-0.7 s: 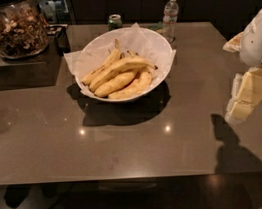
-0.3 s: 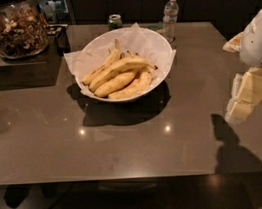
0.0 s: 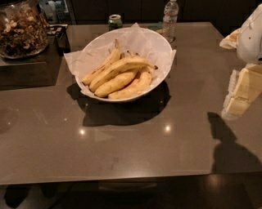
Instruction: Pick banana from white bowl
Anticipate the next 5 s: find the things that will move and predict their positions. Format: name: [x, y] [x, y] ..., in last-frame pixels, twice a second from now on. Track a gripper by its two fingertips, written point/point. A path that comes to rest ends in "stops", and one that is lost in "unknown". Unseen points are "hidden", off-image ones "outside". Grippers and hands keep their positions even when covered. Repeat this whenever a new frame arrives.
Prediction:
robot gripper: [228, 117]/[220, 45] [208, 100]/[197, 33] [194, 89]/[182, 25] [182, 84]/[168, 23] [164, 83]/[146, 26] [148, 79]/[130, 32] [140, 75]/[126, 35] [132, 71]/[119, 36] [123, 69]/[108, 37] [123, 75]/[110, 48] [126, 81]/[115, 57]

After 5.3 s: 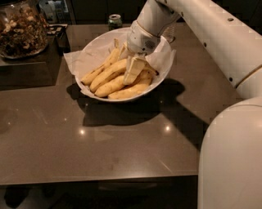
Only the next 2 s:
long yellow banana: [120, 70] [121, 70] [126, 62] [133, 52] [141, 52]
robot gripper: [127, 82]/[120, 62] [127, 81]/[121, 60] [130, 70]/[125, 51] [137, 61]/[132, 40] [146, 61]/[141, 40]

